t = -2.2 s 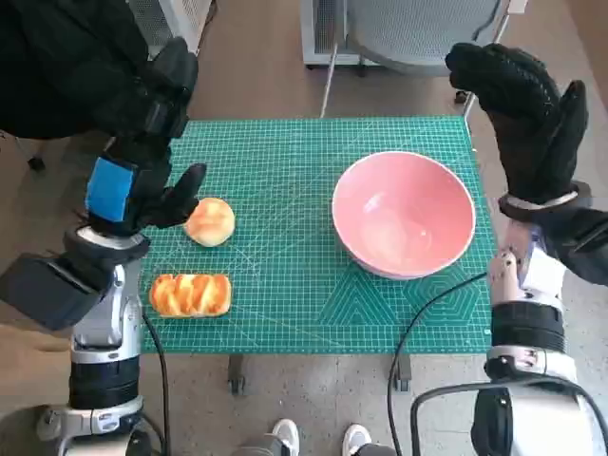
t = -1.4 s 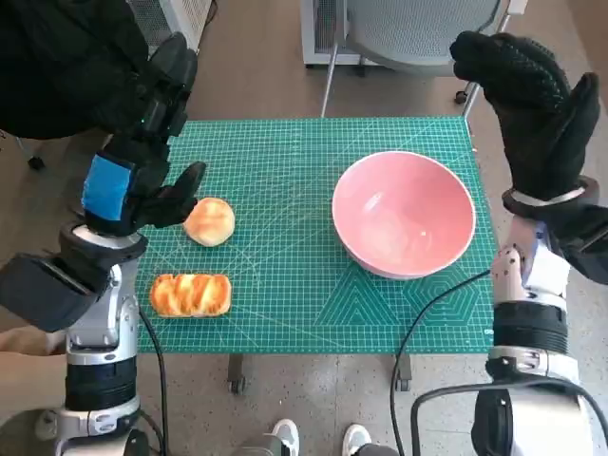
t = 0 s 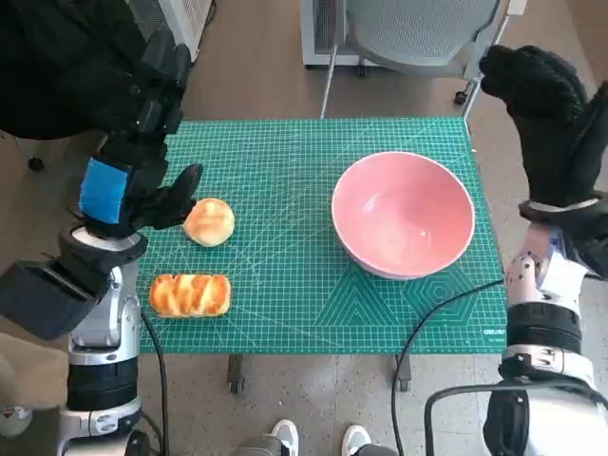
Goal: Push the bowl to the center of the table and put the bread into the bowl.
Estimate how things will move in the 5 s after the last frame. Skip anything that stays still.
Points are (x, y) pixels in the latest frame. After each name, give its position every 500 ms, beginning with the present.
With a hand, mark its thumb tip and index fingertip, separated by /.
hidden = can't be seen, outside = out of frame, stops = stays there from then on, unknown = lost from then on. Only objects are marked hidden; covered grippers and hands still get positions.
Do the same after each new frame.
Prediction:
pink bowl: (403, 215) (403, 215) (403, 215) (403, 215) (403, 215) (403, 215) (403, 215) (403, 215) (396, 218) (388, 222) (380, 226)
left robot hand: (198, 167)/(165, 28) (198, 167)/(164, 28) (198, 167)/(162, 28) (198, 167)/(161, 28) (189, 168)/(152, 31) (182, 171)/(145, 35) (175, 174)/(137, 38) (168, 176)/(127, 40) (164, 179)/(122, 46) (162, 183)/(119, 52) (155, 186)/(111, 55)
right robot hand: (606, 84)/(486, 57) (602, 85)/(496, 61) (587, 92)/(503, 75) (568, 100)/(509, 92) (554, 107)/(503, 105) (551, 121)/(502, 120) (547, 127)/(499, 127) (536, 130)/(489, 131) (521, 132)/(475, 133) (506, 133)/(460, 134) (493, 135)/(448, 136)

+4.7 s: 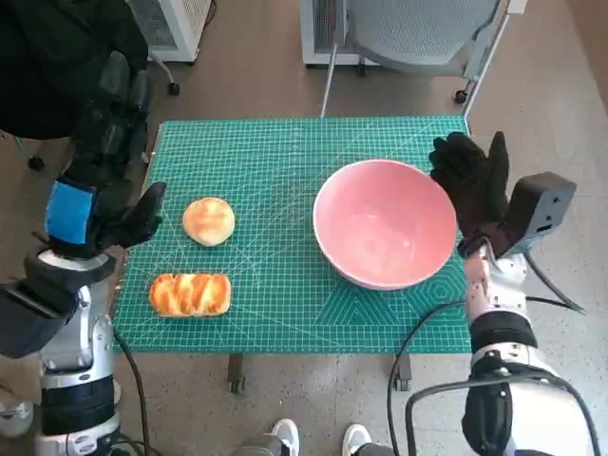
pink bowl: (385, 224) (377, 228) (363, 230) (347, 232) (333, 232) (328, 232) stops
left robot hand: (161, 184)/(118, 54) (151, 187)/(106, 56) (148, 194)/(102, 64) (144, 199)/(97, 70) (140, 202)/(90, 76) (136, 205)/(84, 80) (146, 203)/(94, 77) (168, 189)/(118, 60) (190, 190)/(147, 54) (198, 219)/(176, 87) (188, 276)/(196, 155)
right robot hand: (500, 134)/(454, 135) (489, 136)/(445, 137) (472, 139)/(428, 140) (454, 134)/(411, 136) (435, 127)/(392, 130) (444, 109)/(398, 111) (482, 82)/(413, 74) (529, 75)/(409, 54) (551, 82)/(418, 57) (567, 85)/(426, 56) (574, 84)/(429, 53)

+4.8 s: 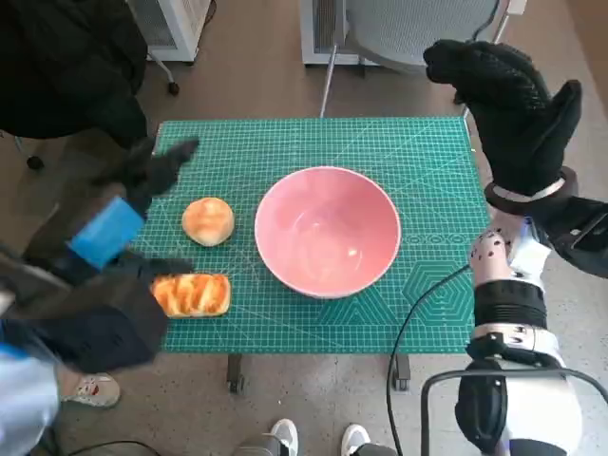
left robot hand: (188, 266)/(194, 144) (187, 294)/(201, 175) (188, 308)/(207, 198) (190, 320)/(212, 220) (190, 323)/(211, 230) (189, 322)/(207, 234) (188, 321)/(203, 238) (188, 321)/(203, 243) (188, 320)/(205, 249) (188, 318)/(205, 257) (188, 316)/(203, 263)
right robot hand: (574, 84)/(429, 52) (573, 86)/(429, 56) (573, 85)/(429, 56) (574, 84)/(429, 56) (574, 83)/(430, 55) (575, 81)/(430, 54) (576, 80)/(430, 53) (578, 79)/(431, 51) (580, 78)/(431, 49) (588, 76)/(437, 46) (601, 72)/(449, 41)

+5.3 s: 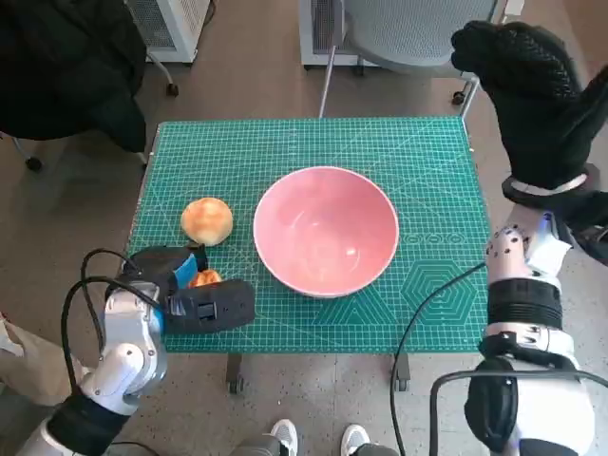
long ridged bread: (186, 292) (183, 288) (177, 270) (173, 235) (180, 215) (196, 207) (243, 193) (293, 182) (335, 177) (331, 182) (328, 187)
left robot hand: (187, 315)/(201, 263) (184, 311)/(199, 259) (177, 294)/(193, 240) (166, 261)/(190, 204) (167, 243)/(201, 184) (180, 236)/(215, 177) (227, 222)/(265, 163) (277, 210)/(319, 150) (320, 202)/(366, 141) (318, 206)/(362, 144) (319, 208)/(357, 152)
right robot hand: (606, 69)/(457, 36) (606, 71)/(459, 35) (606, 74)/(463, 37) (606, 79)/(471, 36) (606, 77)/(470, 35) (606, 80)/(475, 33) (606, 84)/(477, 32) (606, 89)/(481, 31) (606, 94)/(487, 32) (606, 97)/(491, 36) (606, 97)/(491, 36)

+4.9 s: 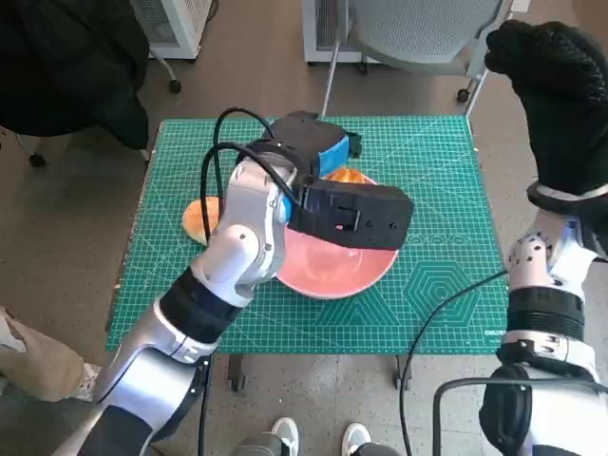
long ridged bread: (330, 185) (321, 201) (318, 210) (315, 229) (313, 240) stops
left robot hand: (319, 208)/(356, 152) (318, 210)/(359, 153) (318, 211)/(362, 143) (314, 211)/(362, 136) (307, 210)/(361, 131) (296, 209)/(356, 126) (266, 209)/(307, 103) (219, 218)/(251, 105) (207, 227)/(237, 123) (195, 229)/(228, 131) (197, 233)/(225, 144)
right robot hand: (606, 97)/(491, 36) (606, 97)/(491, 37) (606, 97)/(490, 38) (606, 97)/(489, 38) (606, 97)/(486, 39) (606, 97)/(481, 42) (606, 92)/(479, 43) (606, 72)/(462, 45) (604, 67)/(456, 44) stops

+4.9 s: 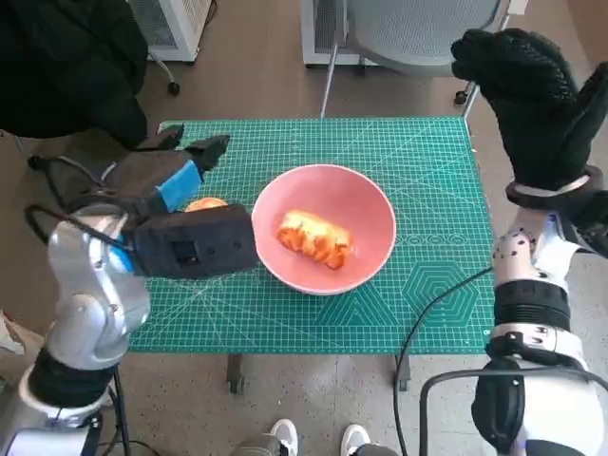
round bread bun: (208, 221) hidden (208, 221) (208, 222) (210, 223) (214, 230) (215, 234) (212, 226) (208, 213) (206, 198) (205, 182)
left robot hand: (197, 233)/(226, 140) (199, 235)/(221, 159) (197, 237)/(218, 172) (199, 237)/(221, 178) (203, 242)/(225, 188) (205, 249)/(226, 199) (205, 252)/(224, 204) (201, 245)/(222, 196) (195, 229)/(217, 179) (190, 215)/(216, 164) (188, 204)/(220, 155)
right robot hand: (604, 66)/(456, 44) (606, 66)/(458, 43) (606, 66)/(460, 41) (606, 69)/(463, 40) (606, 79)/(470, 40) (606, 88)/(474, 42) (606, 93)/(477, 42) (606, 93)/(476, 42) (606, 92)/(475, 43) (606, 90)/(473, 44) (606, 84)/(469, 44)

